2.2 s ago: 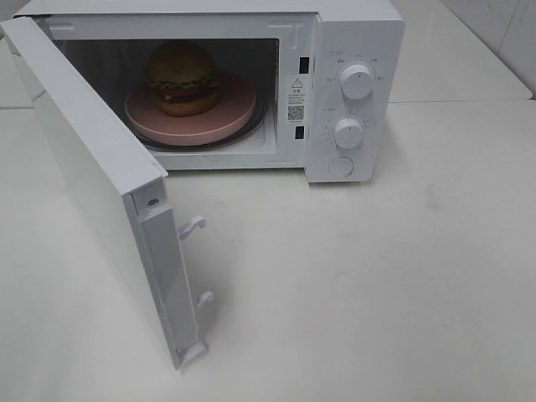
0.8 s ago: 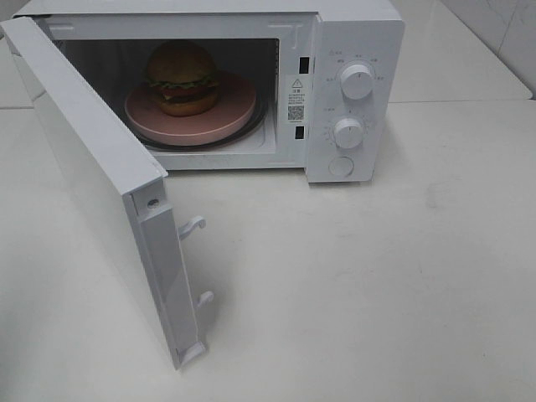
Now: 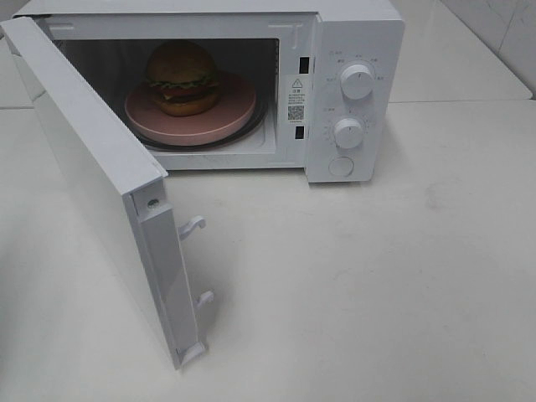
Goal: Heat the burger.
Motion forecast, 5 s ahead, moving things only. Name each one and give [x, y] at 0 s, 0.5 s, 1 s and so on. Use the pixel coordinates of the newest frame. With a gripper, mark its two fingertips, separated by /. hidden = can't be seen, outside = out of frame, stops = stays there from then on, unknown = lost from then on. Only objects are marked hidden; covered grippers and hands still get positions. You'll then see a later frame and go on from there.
white microwave door: [102, 180] [102, 180] [102, 180] [134, 161] [166, 119] [173, 106] stops
left gripper: outside outside outside [13, 122]/[85, 127] [110, 78]/[174, 83] [186, 58]/[247, 63] [199, 78]/[262, 85] [199, 107]/[265, 117] [184, 111]/[255, 128] [105, 71]/[189, 87] outside

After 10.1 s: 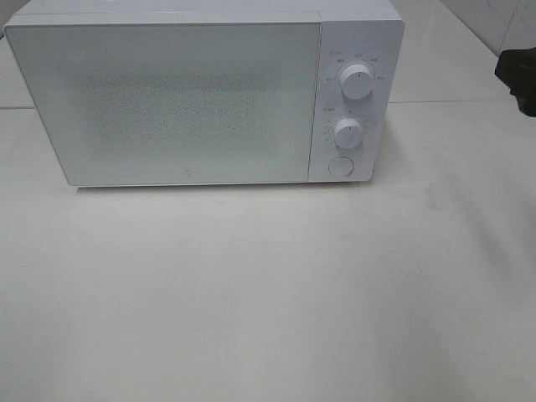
right gripper: [501, 60]/[534, 63] [516, 77]/[534, 80] [436, 126]/[514, 127] [391, 174]/[469, 175] [364, 174]/[435, 176] [348, 152]/[413, 155] [331, 137]/[391, 140] [320, 125]/[377, 128] [319, 126]/[376, 128] [322, 127]/[373, 128] [330, 127]/[367, 130]

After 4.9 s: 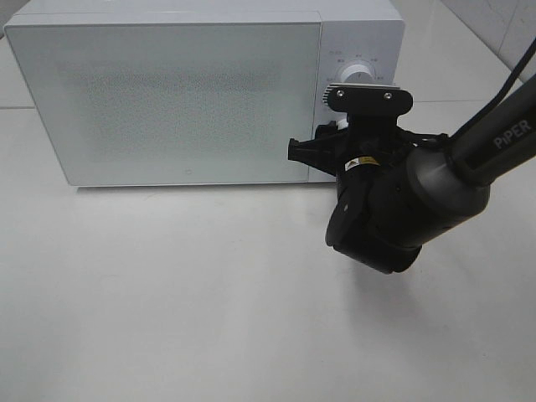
right gripper: [329, 127]/[368, 130] [333, 127]/[363, 130] [334, 127]/[361, 131] [334, 127]/[361, 131] [336, 123]/[360, 136] [341, 120]/[358, 140] [343, 120]/[358, 141] [343, 120]/[357, 141] [345, 119]/[354, 143] [348, 119]/[349, 145] [351, 120]/[345, 145]

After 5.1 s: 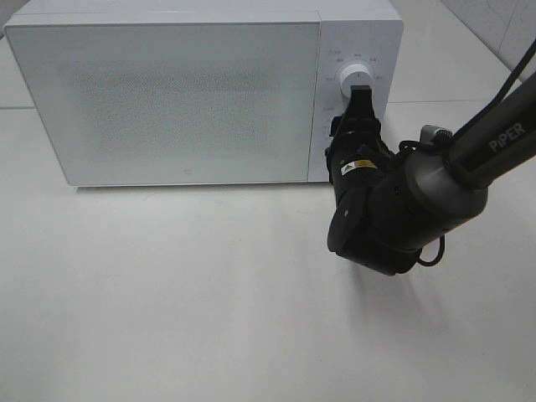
right gripper: [352, 120]/[344, 145] [355, 120]/[341, 144] [356, 121]/[340, 143] [357, 121]/[339, 143] [347, 116]/[326, 156] [343, 110]/[342, 170] [342, 127]/[364, 159] [341, 150]/[387, 141] [340, 173]/[409, 124] [474, 193]/[500, 149] outside

